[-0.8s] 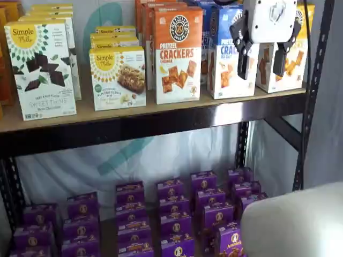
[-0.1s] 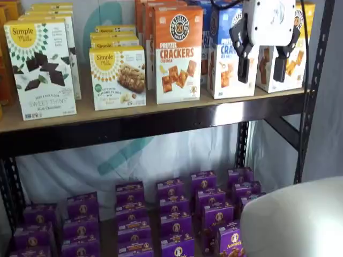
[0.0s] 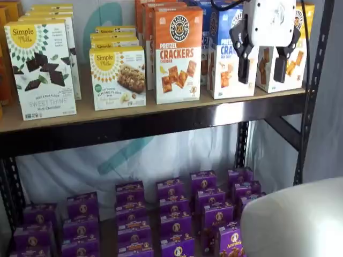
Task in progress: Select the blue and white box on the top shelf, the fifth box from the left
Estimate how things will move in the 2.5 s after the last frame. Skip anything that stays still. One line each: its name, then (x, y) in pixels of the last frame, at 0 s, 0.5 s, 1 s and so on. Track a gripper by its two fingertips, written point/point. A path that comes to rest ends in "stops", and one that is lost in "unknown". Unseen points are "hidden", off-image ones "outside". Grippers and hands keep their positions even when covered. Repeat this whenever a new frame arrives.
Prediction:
robot gripper: (244, 82)/(279, 81) (243, 84)/(278, 82) (244, 84)/(279, 82) (241, 83)/(276, 81) (236, 78)/(270, 75) (233, 73)/(266, 70)

